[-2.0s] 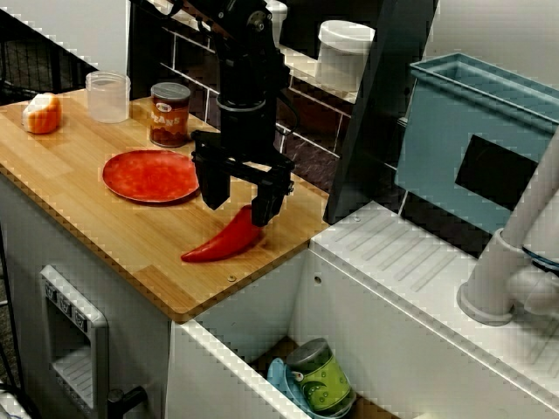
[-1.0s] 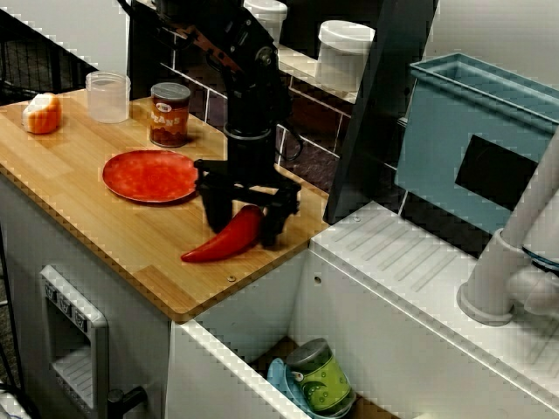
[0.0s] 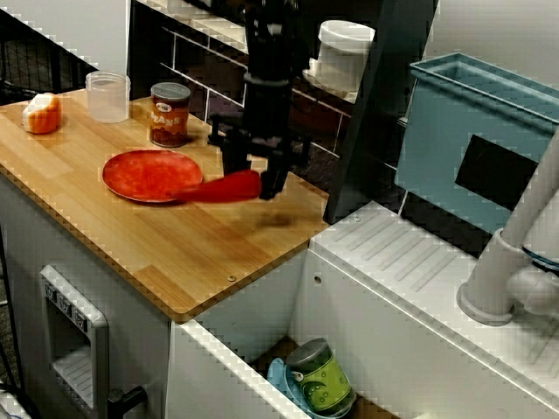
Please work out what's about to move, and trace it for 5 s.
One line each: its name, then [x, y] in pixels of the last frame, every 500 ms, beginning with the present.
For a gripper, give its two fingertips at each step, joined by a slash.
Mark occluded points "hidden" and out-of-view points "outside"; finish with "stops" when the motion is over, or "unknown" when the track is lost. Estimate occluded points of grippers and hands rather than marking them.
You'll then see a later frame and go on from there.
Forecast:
red chili pepper: [222, 189] [187, 125] [130, 97] [128, 141] [138, 171] [139, 174] stops
black robot gripper: [235, 180]/[267, 197] [206, 119]/[239, 137] [147, 91]/[178, 104] [142, 127]/[174, 136] [150, 153]/[182, 162] [150, 147]/[191, 154] [138, 136]/[184, 142] [108, 119]/[151, 126] [78, 102]/[119, 110] [57, 93]/[96, 102] [46, 93]/[82, 103]

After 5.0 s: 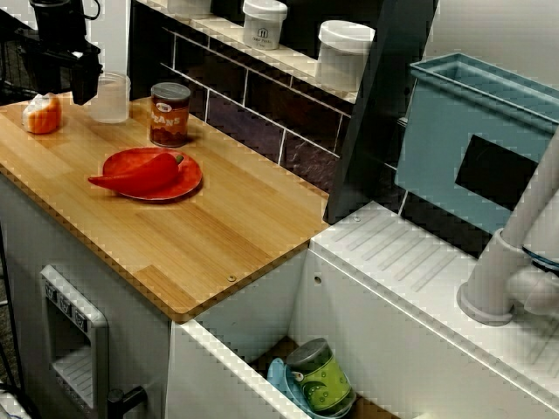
orange and white toy sushi: [42, 114] [42, 114] [42, 114] [40, 111] [40, 108] [41, 110] [40, 109] [41, 103] [52, 93] [77, 96] [110, 112]
black robot gripper: [46, 93]/[82, 103] [37, 85]/[73, 95] [23, 89]/[61, 98] [19, 97]/[59, 105] [20, 104]/[62, 112] [21, 105]/[63, 114] [23, 105]/[62, 114] [29, 100]/[61, 109] [42, 87]/[75, 97] [66, 89]/[101, 100] [98, 103]/[134, 113]

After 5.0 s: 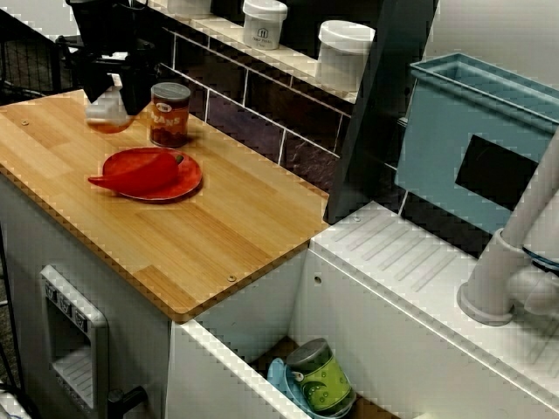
orange and white toy sushi: [110, 112] [131, 106] [134, 127] [136, 149] [139, 151] [143, 149] [148, 141] [156, 124] [154, 119] [145, 112] [141, 106]
black robot gripper: [98, 103]/[134, 113] [119, 95]/[156, 108] [120, 114]/[157, 127] [121, 133]/[159, 146] [124, 136]/[161, 148] [127, 135]/[164, 145] [131, 128]/[169, 137] [138, 113]/[175, 119] [137, 108]/[173, 115] [128, 101]/[165, 109] [124, 94]/[161, 103]

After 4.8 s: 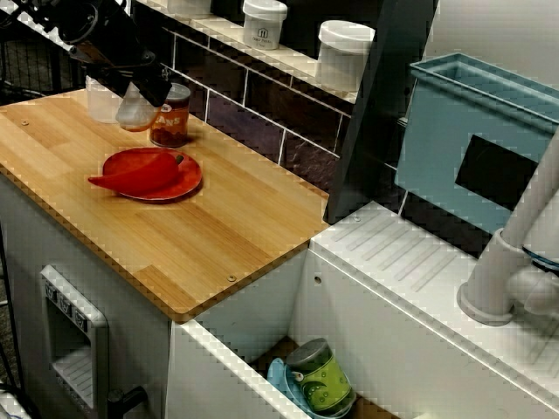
orange and white toy sushi: [139, 109] [145, 102] [154, 90] [166, 70] [178, 51] [187, 32] [191, 10] [191, 1] [190, 0] hidden hidden
black robot gripper: [121, 96]/[158, 106] [129, 91]/[165, 99] [137, 80]/[174, 87] [149, 61]/[186, 68] [160, 41]/[198, 49] outside outside outside outside outside outside

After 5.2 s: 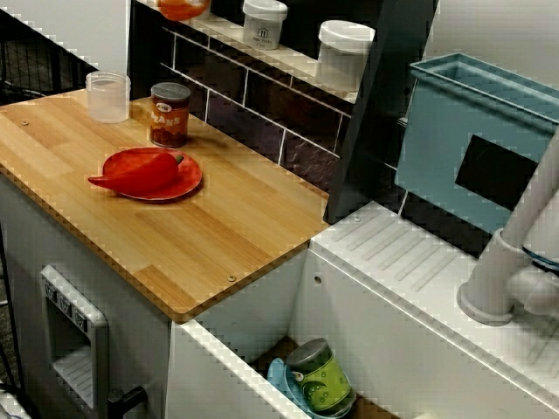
orange and white toy sushi: [183, 3] [169, 8] [148, 26] [133, 52] [127, 75] [120, 99] [116, 118] [114, 128] [114, 134] [114, 139] [116, 139]
black robot gripper: outside outside [132, 12]/[171, 27] [119, 35]/[158, 54] [114, 59]/[152, 79] [109, 82]/[146, 104] [106, 102]/[141, 126] [106, 112]/[138, 136] [105, 118]/[138, 143] [105, 124]/[137, 148] [107, 124]/[139, 148]

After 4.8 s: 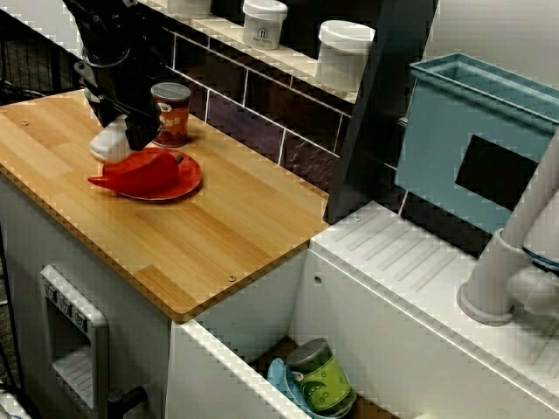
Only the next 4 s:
orange and white toy sushi: [114, 141] [121, 141] [135, 156] stops
black robot gripper: [106, 126]/[137, 150] [109, 124]/[143, 148] [111, 131]/[148, 153] [114, 120]/[152, 141] [119, 106]/[158, 124] [123, 100]/[164, 116] [128, 100]/[168, 116] [132, 100]/[173, 115] [134, 100]/[176, 114]

